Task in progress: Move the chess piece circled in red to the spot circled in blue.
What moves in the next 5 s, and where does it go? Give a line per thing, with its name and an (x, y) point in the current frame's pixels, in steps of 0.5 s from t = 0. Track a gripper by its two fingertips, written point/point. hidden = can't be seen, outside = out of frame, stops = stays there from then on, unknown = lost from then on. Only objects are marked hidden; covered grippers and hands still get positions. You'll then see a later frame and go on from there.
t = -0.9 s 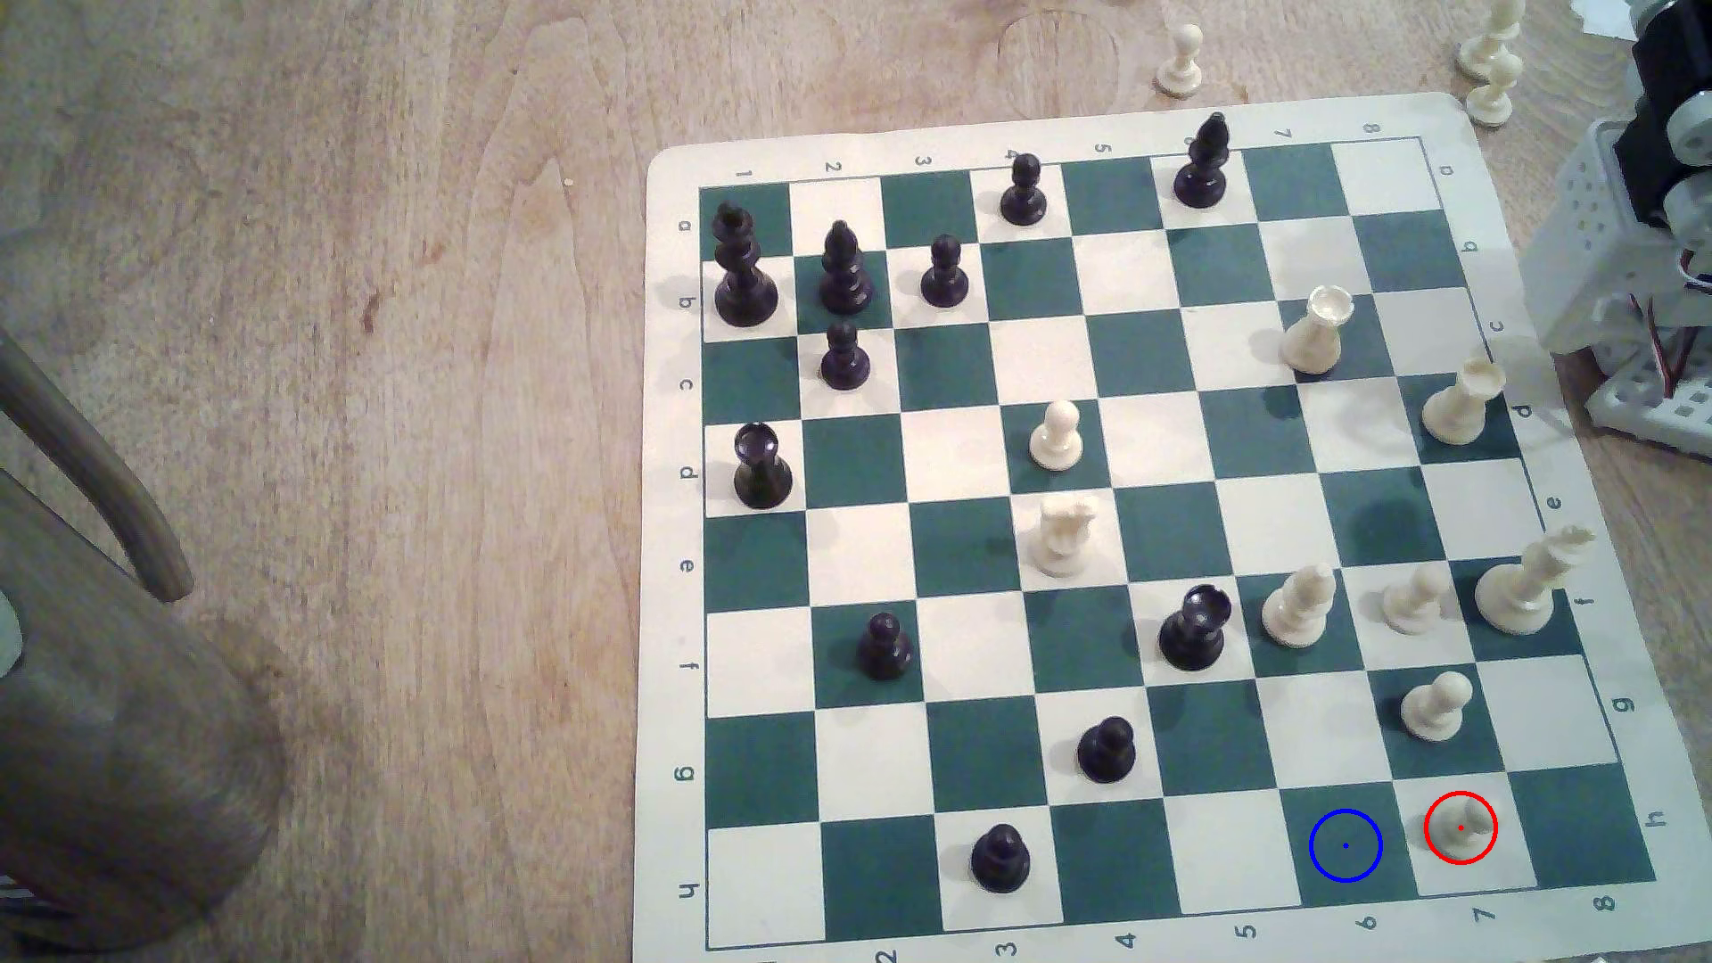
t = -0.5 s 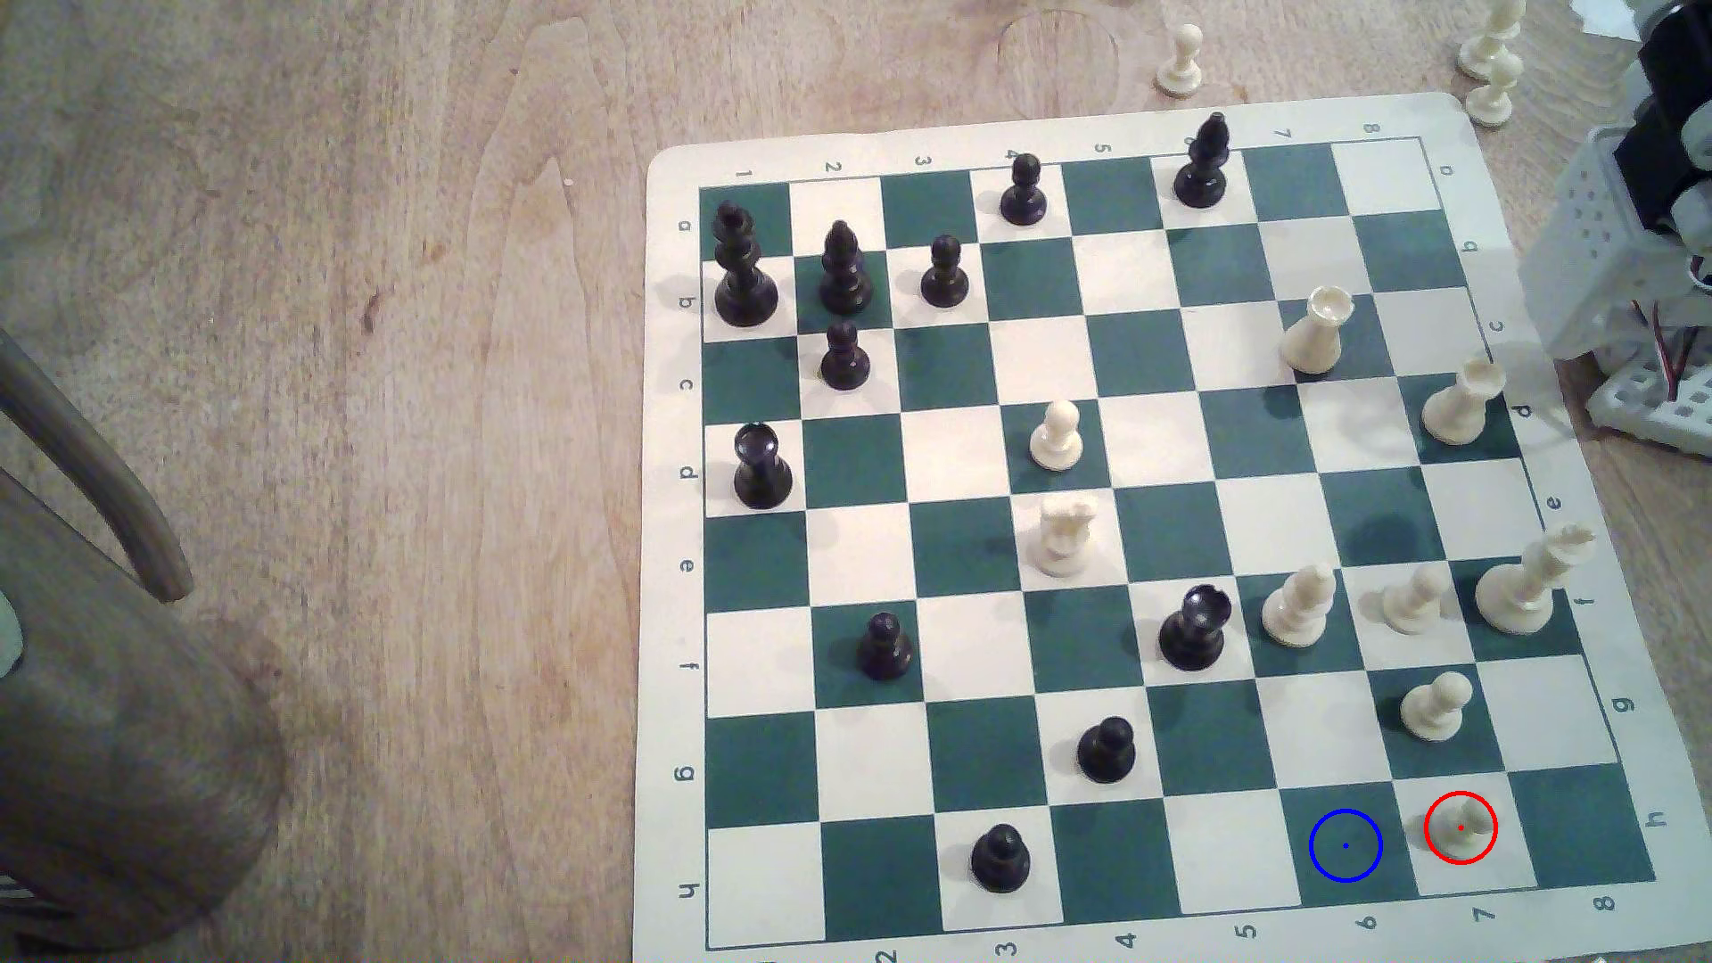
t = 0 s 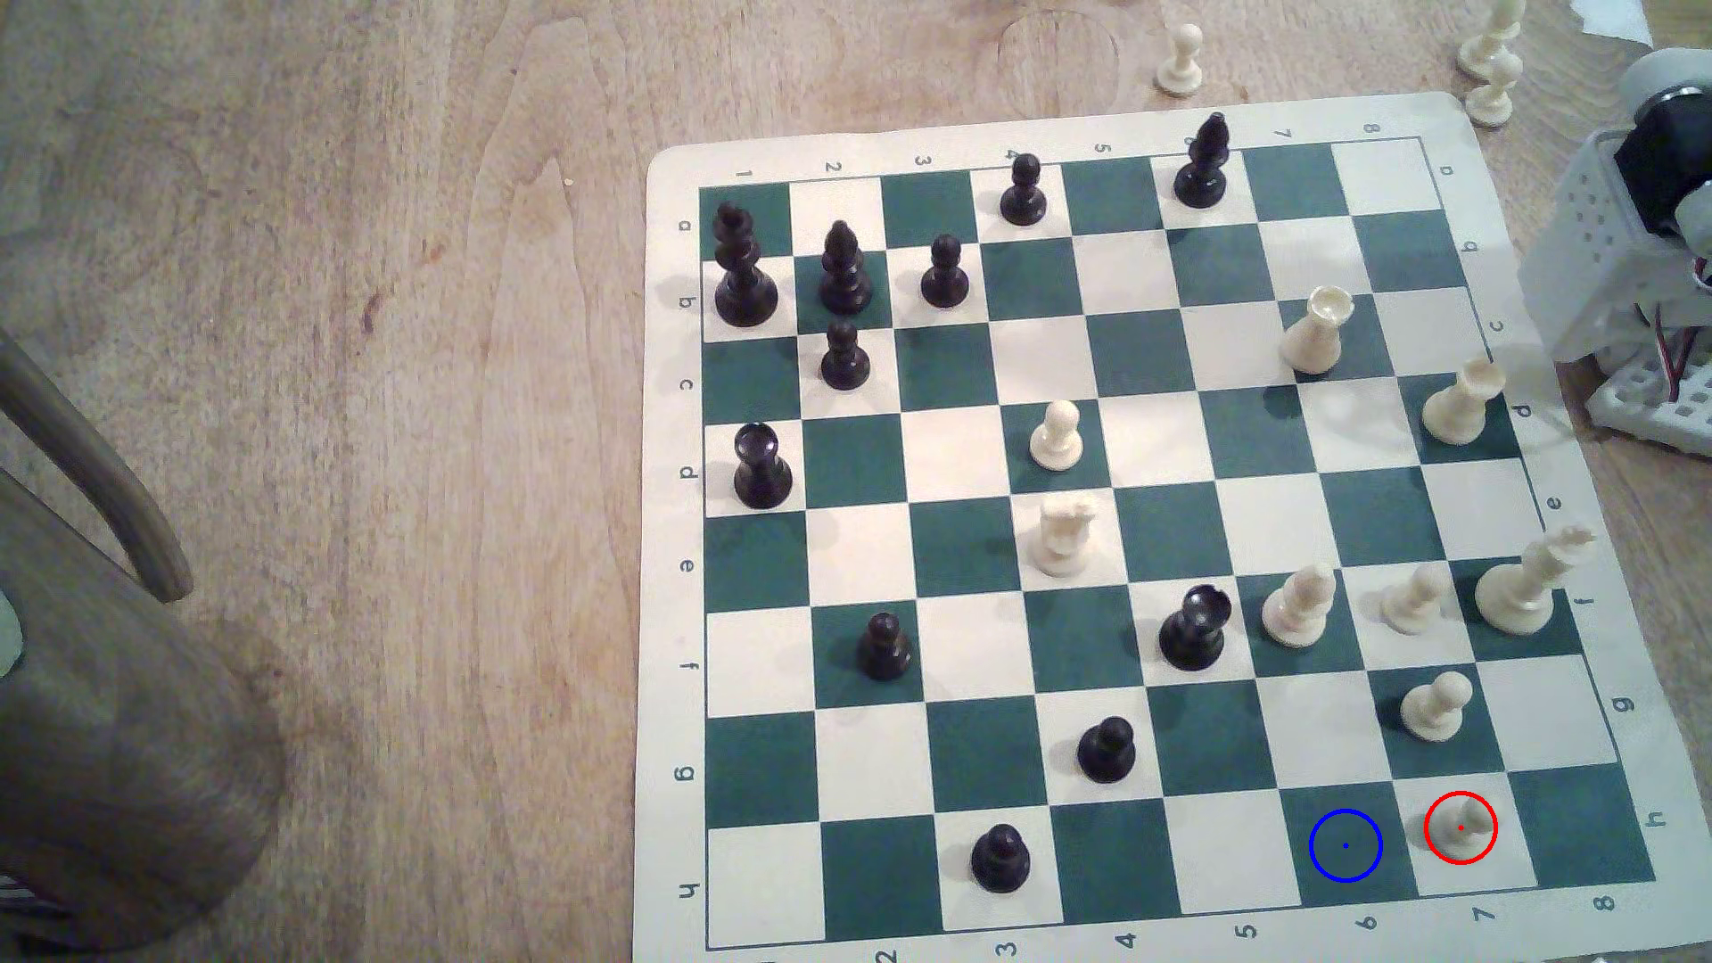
gripper: outside outside (1450, 499)/(1450, 499) (1511, 647)/(1511, 647) (1546, 729)/(1545, 729) (1669, 822)/(1662, 816) (1591, 825)/(1523, 763) (1527, 829)/(1462, 765) (1469, 817)/(1422, 765) stops

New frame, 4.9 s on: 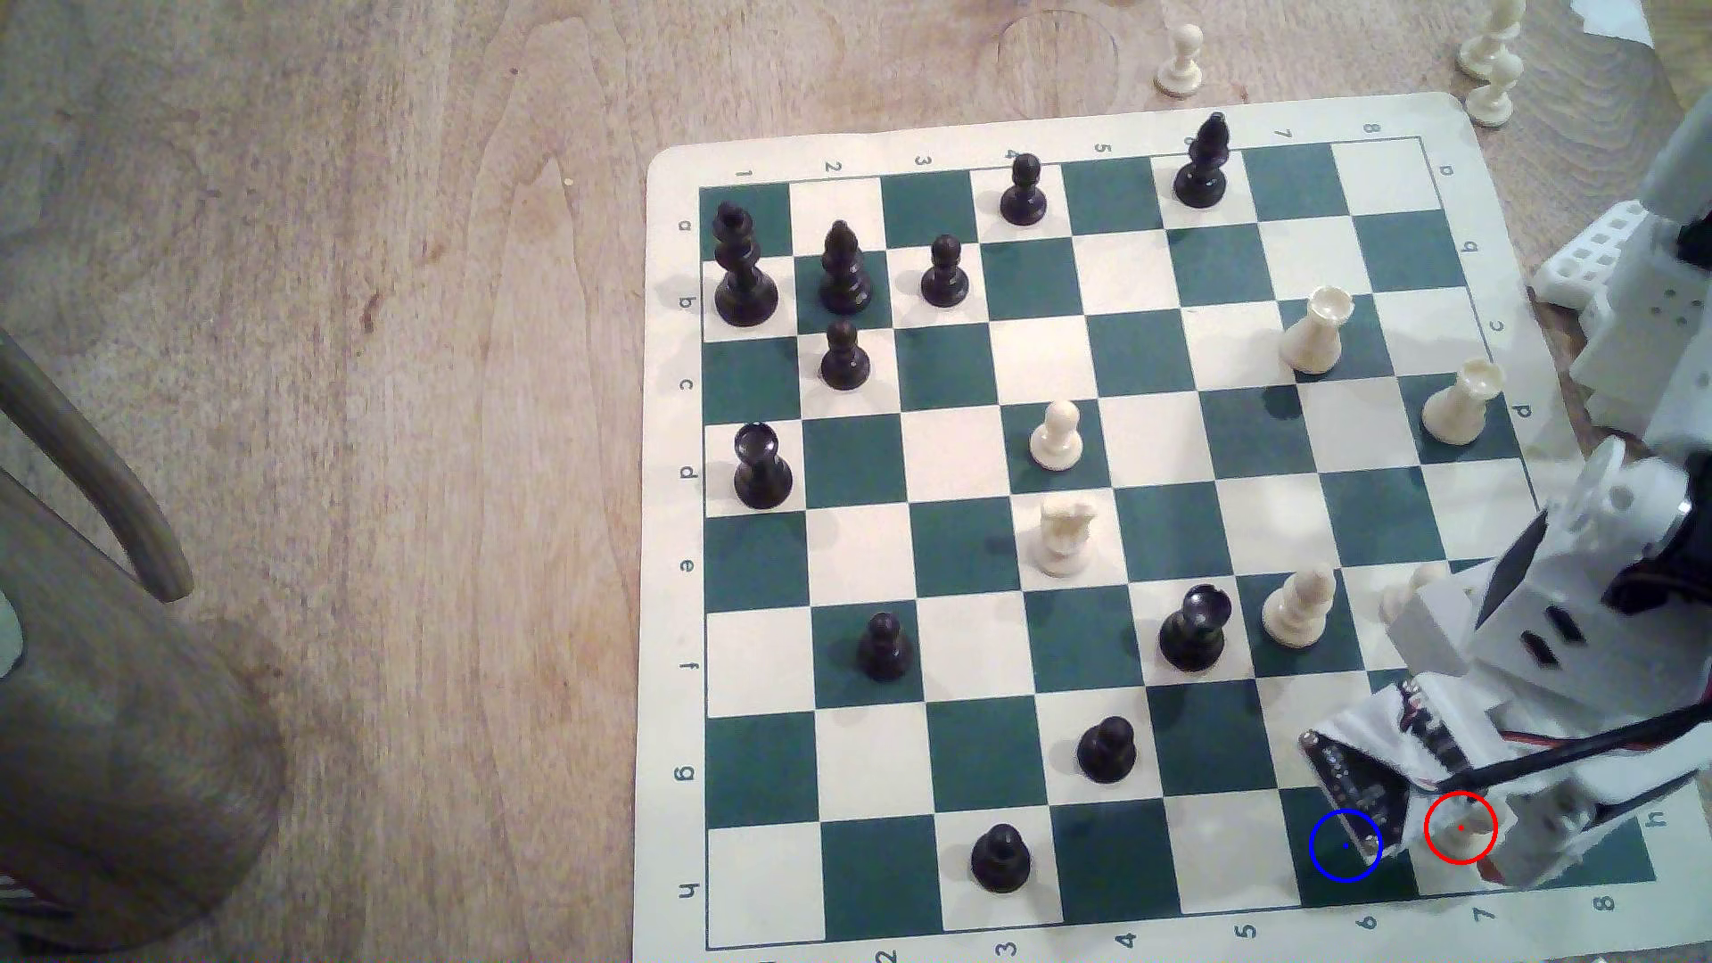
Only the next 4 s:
gripper: (1464, 825)/(1421, 778) (1469, 808)/(1448, 786) (1484, 807)/(1476, 799) (1473, 818)/(1464, 809) (1397, 808)/(1389, 801) (1416, 802)/(1407, 795) (1421, 791)/(1412, 785) (1416, 800)/(1407, 794) (1403, 820)/(1351, 780)

